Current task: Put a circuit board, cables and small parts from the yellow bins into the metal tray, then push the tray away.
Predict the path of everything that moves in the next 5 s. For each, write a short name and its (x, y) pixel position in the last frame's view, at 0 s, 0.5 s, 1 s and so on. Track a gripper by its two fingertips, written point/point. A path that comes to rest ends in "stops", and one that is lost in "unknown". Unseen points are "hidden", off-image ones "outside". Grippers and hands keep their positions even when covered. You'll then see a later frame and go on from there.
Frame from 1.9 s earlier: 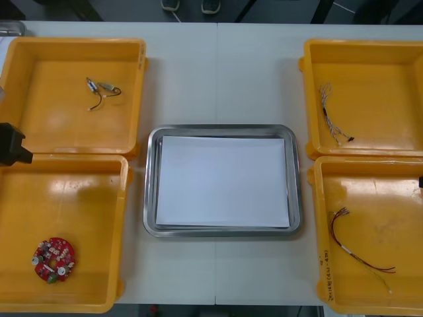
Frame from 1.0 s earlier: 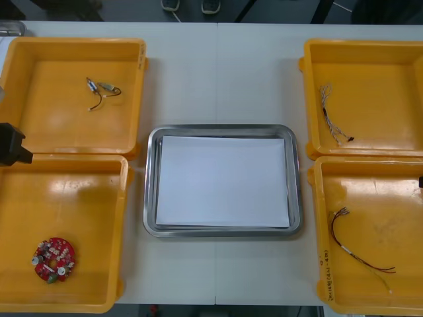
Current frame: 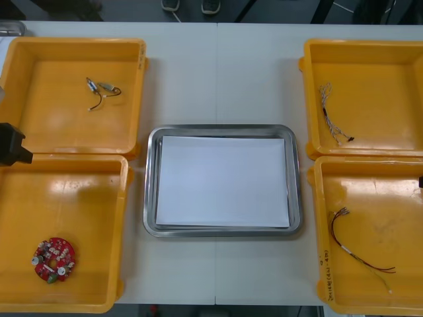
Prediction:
robot's left gripper: (29, 160)/(3, 162) (29, 160)/(3, 162) (29, 160)/(3, 162) (29, 160)/(3, 162) (29, 160)/(3, 162) (30, 162)/(4, 163) (29, 185)/(3, 185) (33, 207)/(8, 209) (33, 232)/(10, 233) (28, 250)/(5, 251) (27, 251)/(7, 247)
robot's right gripper: (420, 184)/outside (420, 184)/outside (420, 184)/outside (420, 184)/outside (420, 184)/outside (418, 187)/outside (413, 208)/outside (387, 249)/(413, 247) (368, 243)/(390, 234) (361, 241)/(379, 228) (353, 249)/(370, 237)

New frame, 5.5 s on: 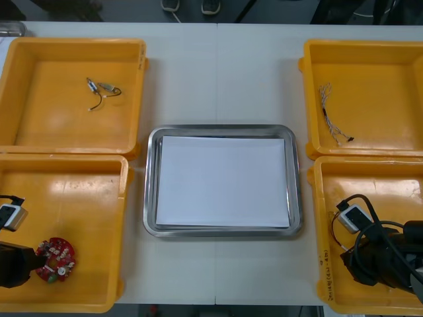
red round circuit board: (54, 260) (54, 260) (54, 260) (52, 254) (50, 247) (58, 233) (81, 209) (104, 184) (147, 190) (189, 195) (189, 199)
red, black and yellow cable: (356, 250) (356, 250) (356, 250) (356, 250) (356, 250) (356, 250) (356, 250) (356, 250) (358, 248) (359, 246) (383, 237)
robot's left gripper: (43, 261)/(24, 256) (46, 266)/(27, 261) (49, 264)/(30, 259) (48, 263)/(42, 261) (47, 258)/(41, 256) (36, 232)/(30, 230) (48, 196)/(42, 194) (92, 184)/(86, 182) (145, 187)/(138, 185) (178, 195)/(171, 192) (178, 200)/(172, 198)
robot's right gripper: (344, 257)/(360, 244) (346, 260)/(362, 247) (345, 259)/(362, 245) (345, 259)/(362, 246) (346, 259)/(362, 246) (344, 262)/(360, 248) (345, 262)/(361, 249) (342, 263)/(358, 250) (346, 255)/(352, 250) (352, 249)/(353, 249) (381, 237)/(382, 236)

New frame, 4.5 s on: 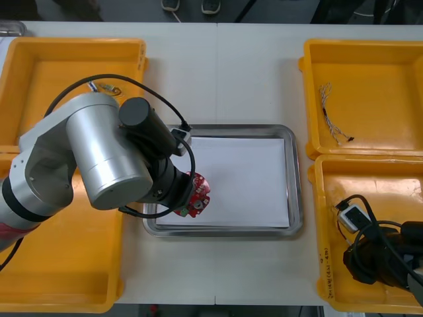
red round circuit board: (189, 195) (189, 199) (189, 202) stops
red, black and yellow cable: (359, 246) (383, 237) (390, 209) (393, 185) (368, 168) (334, 162) hidden hidden hidden hidden (252, 192)
robot's left gripper: (178, 195)/(171, 192) (178, 200)/(172, 198) (180, 202)/(174, 200) (185, 204)/(171, 198) (186, 204)/(167, 196) (164, 177)/(142, 172) (131, 144)/(107, 144) (109, 123)/(87, 129) (101, 95)/(81, 103) (90, 82)/(73, 92) (97, 81)/(81, 91)
robot's right gripper: (352, 249)/(353, 249) (381, 237)/(382, 236) (388, 212)/(389, 211) (391, 187)/(391, 186) (366, 168)/(366, 168) (327, 163)/(328, 163) (285, 160)/(285, 159) (259, 182)/(259, 181) (245, 192)/(245, 192) (248, 198)/(248, 198) (256, 197)/(256, 197)

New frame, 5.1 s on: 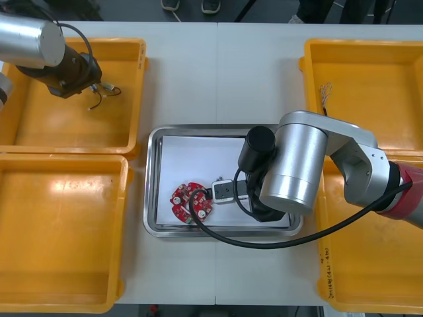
small metal cylinder with wire: (94, 92) (94, 92) (90, 92) (87, 92) (85, 93) (88, 97) (116, 116) (145, 134) (160, 146) (166, 154) (170, 159)
robot's left gripper: (99, 82)/(82, 91) (100, 86)/(84, 94) (97, 88)/(87, 93) (95, 90)/(90, 92) (93, 95)/(87, 97) (93, 96)/(86, 97) (117, 110)/(109, 110) (154, 136)/(146, 137) (176, 149)/(169, 149) (180, 156)/(173, 156) (181, 160)/(172, 161)
robot's right gripper: (256, 197)/(256, 197) (256, 206)/(256, 205) (255, 215)/(252, 194) (255, 209)/(251, 188) (274, 188)/(272, 164) (278, 146)/(281, 120) (322, 100)/(336, 78) (361, 88)/(380, 72) (371, 99)/(393, 88) (353, 103)/(375, 96) (339, 103)/(361, 101)

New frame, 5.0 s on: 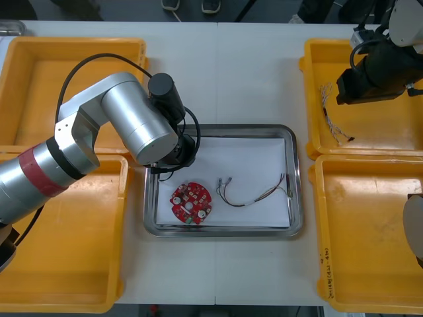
white twisted cable bundle: (331, 116) (331, 116) (331, 116) (331, 116) (331, 116) (331, 116) (332, 117) (335, 119) (347, 112) (336, 105) (310, 100)
robot's left gripper: (181, 160)/(172, 161) (188, 160)/(168, 161) (169, 135)/(147, 139) (127, 104)/(105, 113) (114, 88)/(94, 99) (108, 73)/(91, 85) (110, 72)/(95, 84) (120, 80)/(104, 91) (119, 82)/(104, 92) (114, 85)/(110, 88) (115, 87)/(110, 90)
robot's right gripper: (339, 103)/(361, 101) (333, 105)/(353, 103) (323, 111)/(342, 110) (322, 114)/(341, 114) (319, 117)/(337, 117) (319, 120)/(337, 119) (324, 120)/(331, 119) (329, 120)/(329, 120) (346, 109)/(346, 109) (342, 90)/(343, 90) (322, 91)/(323, 90)

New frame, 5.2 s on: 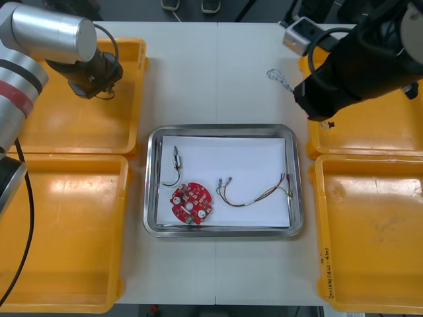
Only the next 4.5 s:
small metal cylinder with wire: (106, 90) (92, 77) (92, 78) (93, 83) (95, 85) (96, 86) stops
white twisted cable bundle: (299, 98) (269, 131) (257, 144) (252, 152) (252, 151) stops
robot's left gripper: (112, 86)/(108, 89) (98, 74)/(94, 77) (100, 75)/(94, 77) (103, 82)/(97, 84) (106, 84)/(100, 86) (106, 84)/(100, 86) stops
robot's right gripper: (300, 105)/(300, 105) (274, 135)/(275, 134) (254, 143)/(254, 143) (254, 153)/(254, 152) (255, 156)/(255, 156) (256, 159)/(259, 139) (256, 156)/(258, 136) (257, 157)/(259, 136) (268, 163)/(270, 141) (289, 129)/(298, 106)

